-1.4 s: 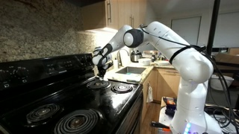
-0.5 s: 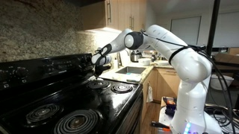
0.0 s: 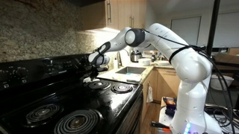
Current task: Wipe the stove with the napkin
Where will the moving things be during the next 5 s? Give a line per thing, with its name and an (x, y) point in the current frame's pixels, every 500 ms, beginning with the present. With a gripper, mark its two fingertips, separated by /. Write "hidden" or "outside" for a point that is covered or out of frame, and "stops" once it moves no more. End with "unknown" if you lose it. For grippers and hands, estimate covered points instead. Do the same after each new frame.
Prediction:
white napkin: (91, 80) (84, 85) (78, 90) (74, 94) (82, 95) (94, 93) (99, 95) (102, 99) (103, 100) (104, 98) (103, 95)
gripper: (92, 81)/(92, 81) (85, 84)/(84, 85) (76, 89)/(76, 89) (74, 95)/(74, 96) (84, 95)/(84, 96) (98, 93)/(98, 94) (100, 96)/(100, 96) (104, 100)/(104, 101) (105, 100)/(104, 101) (107, 98)/(106, 98) (106, 95)/(105, 96)

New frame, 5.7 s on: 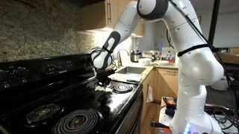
white napkin: (103, 89) (106, 91) (113, 93) (120, 96) (116, 108) hidden hidden hidden hidden hidden (44, 133)
gripper: (106, 89)/(106, 90) (108, 91)/(107, 91) (118, 93)/(117, 94) (123, 96)/(122, 96) (118, 106)/(117, 106) (108, 122)/(107, 122) (98, 133)/outside outside outside outside (42, 133)/outside

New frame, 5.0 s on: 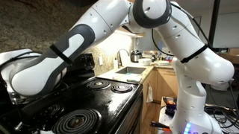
white napkin: (44, 133) (44, 122) (60, 111) (79, 105) (95, 102) (113, 99) (121, 97) (126, 94) (132, 89) (133, 86) (129, 84)
gripper: (42, 133)/outside (51, 118)/(49, 119) (69, 109)/(68, 109) (84, 102)/(83, 103) (99, 101)/(98, 101) (117, 99)/(116, 100) (126, 97)/(125, 97) (129, 95)/(128, 95) (135, 90)/(134, 90) (137, 85)/(136, 86) (132, 84)/(131, 84)

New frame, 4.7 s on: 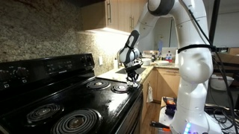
white napkin: (133, 85) (126, 83) (118, 82) (113, 84) (110, 87) (106, 92) (98, 97) (87, 100) (86, 98) (91, 94) (93, 93)
gripper: (136, 84)/(135, 85) (130, 83)/(129, 84) (122, 83)/(121, 83) (115, 84)/(114, 85) (109, 88)/(109, 88) (105, 93)/(105, 93) (98, 98)/(97, 98) (84, 101)/(83, 102) (82, 97)/(82, 98) (95, 90)/(94, 90) (94, 92)/(93, 93)

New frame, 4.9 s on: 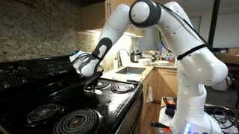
white napkin: (94, 92) (89, 98) (84, 105) (84, 97) (88, 92) (80, 97) (73, 101) (76, 95) (78, 93) (70, 99) (65, 101)
gripper: (96, 91)/(95, 91) (88, 99)/(87, 100) (83, 104)/(82, 105) (87, 96)/(87, 97) (92, 90)/(91, 91) (80, 96)/(79, 97) (72, 102)/(71, 102) (81, 93)/(81, 94) (82, 90)/(81, 90) (68, 99)/(67, 100) (64, 101)/(63, 102)

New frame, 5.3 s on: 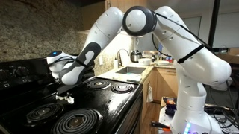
white napkin: (66, 99) (77, 92) (80, 92) (71, 97) (70, 98) (83, 93) (97, 91) (109, 88) (112, 84) (111, 81) (103, 79)
gripper: (70, 97)/(69, 98) (82, 90)/(81, 91) (82, 90)/(82, 91) (71, 96)/(70, 96) (71, 96)/(70, 97) (87, 92)/(86, 92) (103, 92)/(102, 93) (113, 87)/(112, 88) (116, 83)/(115, 84) (115, 81)/(114, 81) (105, 79)/(105, 79)

